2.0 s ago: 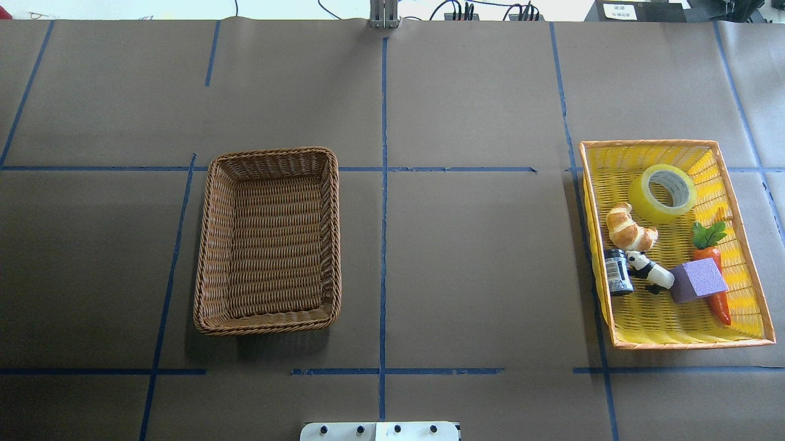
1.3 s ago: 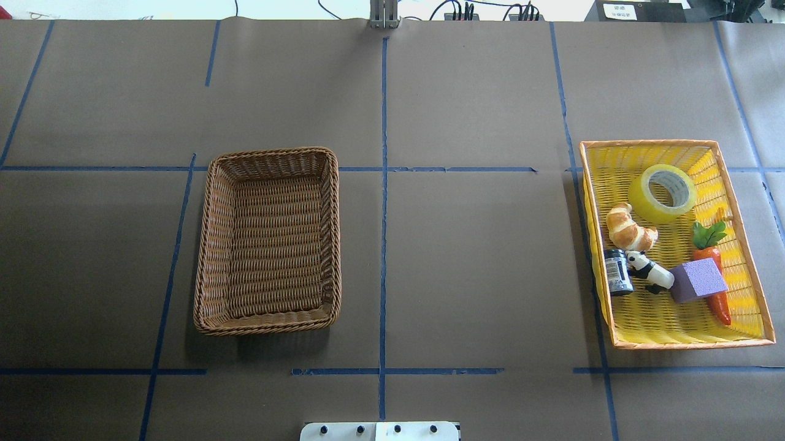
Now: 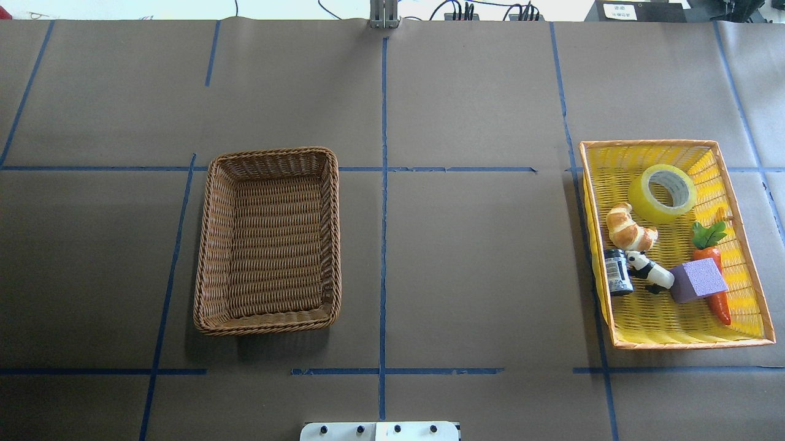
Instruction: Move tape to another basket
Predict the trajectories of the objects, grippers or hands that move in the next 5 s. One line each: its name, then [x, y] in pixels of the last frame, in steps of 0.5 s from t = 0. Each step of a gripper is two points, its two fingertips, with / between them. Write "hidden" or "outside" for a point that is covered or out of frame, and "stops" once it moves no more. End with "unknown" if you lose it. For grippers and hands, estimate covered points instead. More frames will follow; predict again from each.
yellow tape roll: [662, 194] [662, 194] [662, 194] [662, 194] [662, 194] [662, 194] [668, 170] [675, 144] [662, 120] [622, 115] [557, 125]
robot's left gripper: outside outside outside outside outside outside outside outside outside outside [76, 166]/[112, 153]
robot's right gripper: outside [784, 137]/outside [699, 161]/[745, 162] [662, 179]/[706, 181] [657, 189]/[701, 191] [657, 193]/[698, 194] [670, 196]/[680, 196] [687, 162]/[696, 163] [671, 128]/[679, 129] [637, 121]/[645, 124] [564, 136]/[570, 141]

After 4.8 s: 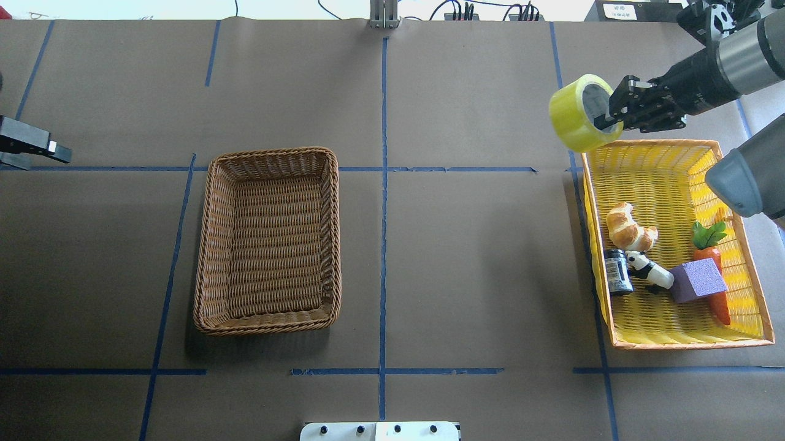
yellow tape roll: [585, 114] [506, 145] [452, 170] [413, 197] [386, 227] [364, 252] [350, 262] [338, 271] [334, 278] [327, 261] [307, 244]
robot's left gripper: [29, 163]/[67, 156] [139, 164]/[172, 141] [226, 188]/[247, 150] [285, 211]/[291, 159] [312, 215]/[311, 157] [338, 235]/[338, 176] [349, 252]/[350, 193] [357, 257]/[358, 205] [369, 242]/[369, 235] [362, 225]/[362, 224] [328, 175]/[328, 174]
robot's right gripper: [593, 128]/[600, 132] [508, 159]/[514, 164] [453, 183]/[457, 190] [415, 214]/[419, 221] [387, 252]/[391, 258] [366, 267]/[370, 274] [350, 278]/[354, 285] [342, 286]/[346, 292] [340, 280]/[349, 294] [345, 263]/[362, 296] [360, 239]/[380, 272]

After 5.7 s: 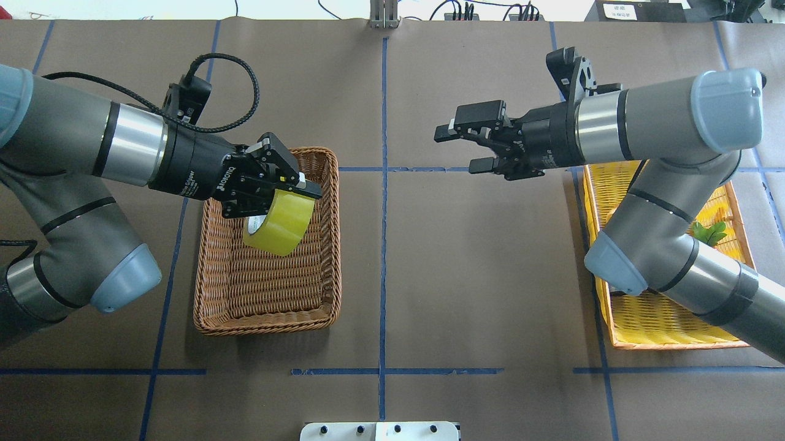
yellow tape roll: [278, 221] [269, 225] [260, 229] [257, 241] [265, 245] stops
robot's left gripper: [315, 196]/[316, 196] [299, 203]/[300, 202] [293, 223]/[293, 223] [285, 241]/[286, 241] [263, 229]/[291, 231] [192, 180]/[243, 187] [60, 152]/[112, 162] outside outside outside outside
robot's right gripper: [436, 137]/[467, 167] [501, 107]/[541, 122] [582, 116]/[625, 115] [657, 111]/[702, 104] [715, 103]/[761, 94] outside outside outside stops

